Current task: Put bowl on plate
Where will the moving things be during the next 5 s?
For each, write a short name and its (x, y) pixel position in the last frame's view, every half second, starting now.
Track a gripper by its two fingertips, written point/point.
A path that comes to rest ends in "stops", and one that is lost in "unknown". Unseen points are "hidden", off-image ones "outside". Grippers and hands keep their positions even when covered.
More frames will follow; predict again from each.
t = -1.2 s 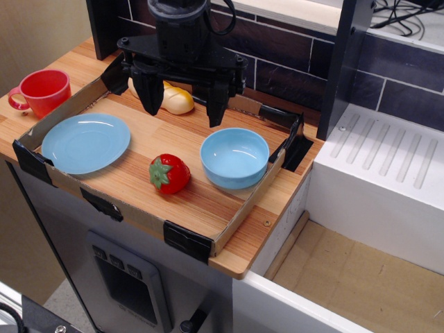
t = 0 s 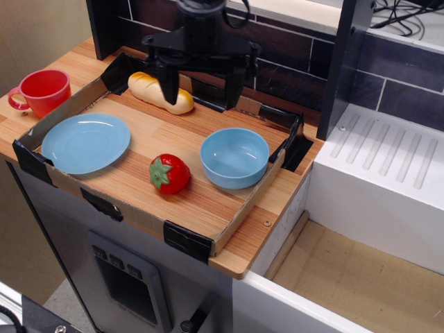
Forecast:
light blue bowl: (234, 158) (234, 158) (234, 158) (235, 155) (240, 145) (204, 108) (145, 79) (103, 91) (90, 128) (86, 133) (83, 138)
black robot gripper: (171, 104)/(230, 109) (185, 108)/(231, 122) (198, 112)/(231, 135) (209, 127)/(225, 143) (214, 133)/(220, 138) (173, 101)/(179, 106) (114, 77)/(120, 82) (73, 91)/(79, 95) (56, 121)/(68, 126) (44, 116)/(71, 125) (32, 111)/(73, 123)

